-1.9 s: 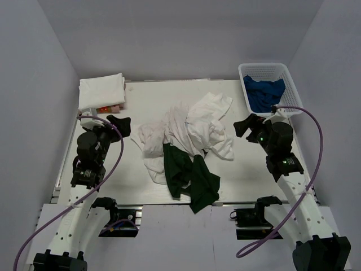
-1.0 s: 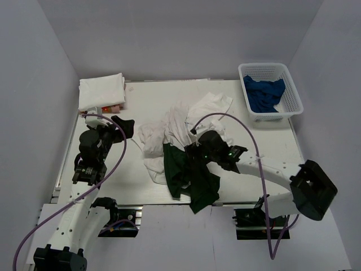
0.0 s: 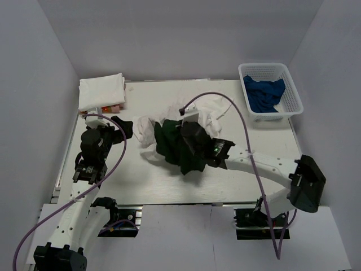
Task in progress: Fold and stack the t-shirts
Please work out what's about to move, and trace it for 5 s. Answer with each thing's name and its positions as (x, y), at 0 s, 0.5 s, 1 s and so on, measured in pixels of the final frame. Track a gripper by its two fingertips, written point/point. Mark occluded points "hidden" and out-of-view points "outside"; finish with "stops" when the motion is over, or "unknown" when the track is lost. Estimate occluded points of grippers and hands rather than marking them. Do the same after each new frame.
green and white t-shirt: (178, 137) (202, 89) (229, 62) (223, 51) (277, 56) (273, 84) (270, 90) stops
white t-shirt with colourful print: (205, 124) (203, 128) (203, 129) (203, 129) (203, 129) (203, 129) (203, 129) (203, 129) (204, 129) (208, 124) (252, 76)
white t-shirt with robot arm print: (162, 141) (168, 146) stops
robot's right gripper: (181, 129)/(181, 129) (220, 62)/(220, 62) (236, 27)/(236, 27) (263, 2)/(263, 2) (305, 12)/(305, 12) (294, 57)/(294, 57) (263, 84)/(277, 87) (237, 63)/(257, 63) (194, 134)/(206, 129) (208, 92)/(208, 92) (268, 11)/(268, 11)

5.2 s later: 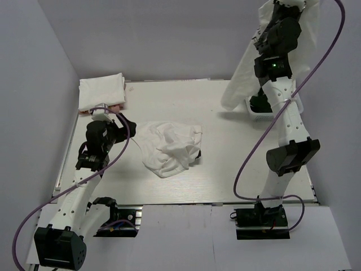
white t-shirt with colourful print: (272, 54) (299, 55) (287, 70) (271, 88) stops
white t-shirt with robot arm print: (169, 147) (169, 147) (169, 147) (169, 147) (169, 147) (169, 147) (175, 138) (178, 133) (172, 144) (175, 149) (181, 145)
robot's left gripper: (119, 129)/(135, 124) (121, 131)/(137, 126) (121, 131)/(137, 126) (120, 140)/(135, 132) (125, 142)/(140, 134) (139, 134)/(139, 134) (131, 109)/(131, 109) (102, 97)/(102, 97) (93, 96)/(93, 96) (121, 120)/(136, 111) (143, 146)/(156, 141)
robot's right gripper: outside outside (279, 74)/(279, 74) (258, 72)/(275, 76) (196, 113)/(211, 106) (184, 150)/(190, 145) (205, 128)/(205, 128) (241, 116)/(241, 116) (249, 116)/(249, 116) (226, 131)/(233, 132) (210, 137)/(227, 137)

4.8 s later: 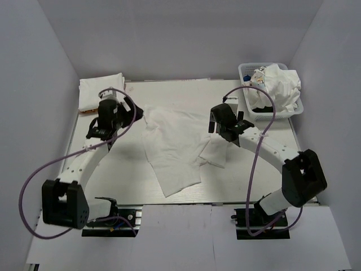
white t-shirt with robot arm print: (180, 146) (182, 145) (183, 144) (185, 143) (184, 142) (183, 140) (183, 141) (184, 141) (185, 132) (199, 122) (199, 152)
robot's left gripper: (128, 118)/(143, 111) (152, 166)/(166, 163) (164, 187)/(179, 189) (180, 189)/(180, 189) (155, 177)/(155, 177) (142, 161)/(142, 161) (145, 156)/(145, 156) (143, 156)/(143, 156) (140, 123)/(140, 123) (101, 76)/(101, 76) (106, 52)/(106, 52)
robot's right gripper: (215, 127)/(233, 128) (198, 157)/(214, 154) (206, 158)/(209, 158) (208, 156)/(211, 155) (208, 161)/(219, 159) (211, 165)/(222, 162) (189, 165)/(203, 156) (204, 156)/(204, 156) (234, 119)/(234, 119) (288, 79)/(288, 79) (275, 80)/(275, 80)

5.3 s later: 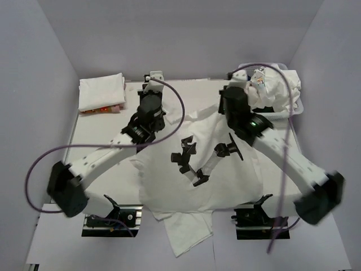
white t-shirt with robot arm print: (199, 169) (195, 169) (193, 168) (193, 168) (192, 166) (191, 155) (188, 146) (183, 142) (184, 145) stops
robot's left gripper: (145, 87)/(145, 87) (139, 102)/(155, 100) (133, 145)/(150, 141) (133, 148)/(150, 144) (131, 145)/(148, 141) (132, 141)/(148, 136) (131, 138)/(147, 133) (120, 133)/(134, 126) (127, 127)/(143, 122) (142, 116)/(157, 112) (145, 115)/(159, 110)
robot's right gripper: (225, 98)/(225, 98) (208, 110)/(225, 109) (211, 133)/(225, 132) (220, 129)/(221, 129) (223, 122)/(223, 122) (226, 73)/(232, 73) (210, 85)/(226, 83) (212, 125)/(227, 126) (224, 152)/(239, 158) (225, 138)/(241, 143) (224, 132)/(240, 136)

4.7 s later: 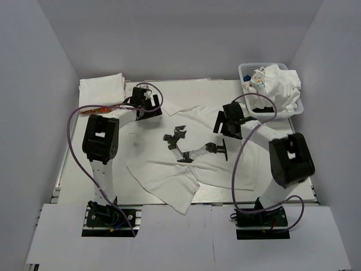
white t-shirt with robot arm print: (186, 148) (184, 146) (180, 143) (178, 142) (178, 137) stops
robot's left gripper: (147, 117)/(161, 113) (140, 114)/(154, 109) (128, 116)/(142, 109) (130, 120)/(145, 115) (138, 117)/(152, 112) (140, 107)/(153, 102) (141, 128)/(156, 124) (138, 140)/(152, 134) (137, 139)/(152, 132) (134, 139)/(149, 132) (131, 138)/(147, 131)
robot's right gripper: (218, 131)/(233, 135) (237, 131)/(252, 137) (242, 127)/(257, 134) (217, 115)/(233, 118) (215, 121)/(230, 125) (214, 112)/(230, 113) (220, 144)/(237, 146) (233, 156)/(251, 160) (238, 162)/(255, 169) (238, 163)/(238, 163) (230, 144)/(230, 144)

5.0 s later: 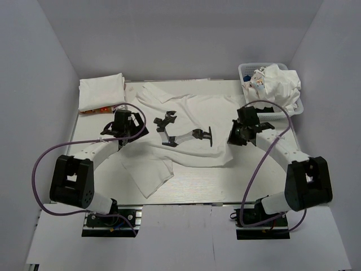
white t-shirt with robot arm print: (178, 134) (172, 131) (171, 131) (171, 131) (172, 131) (172, 131) (175, 132) (182, 137) stops
robot's left gripper: (131, 138)/(146, 131) (131, 136)/(146, 129) (133, 139)/(148, 133) (133, 139)/(148, 133) (133, 139)/(149, 133) (134, 138)/(149, 132) (133, 138)/(148, 132) (134, 138)/(149, 132) (134, 154)/(149, 146) (141, 188)/(157, 181) (138, 197)/(153, 195)
robot's right gripper: (228, 142)/(228, 142) (198, 112)/(207, 114) (200, 122)/(212, 124) (205, 128)/(217, 128) (207, 129)/(218, 126) (211, 126)/(211, 126) (244, 157)/(244, 157) (248, 168)/(266, 173) (229, 151)/(247, 157) (233, 153)/(249, 161) (238, 156)/(254, 165)

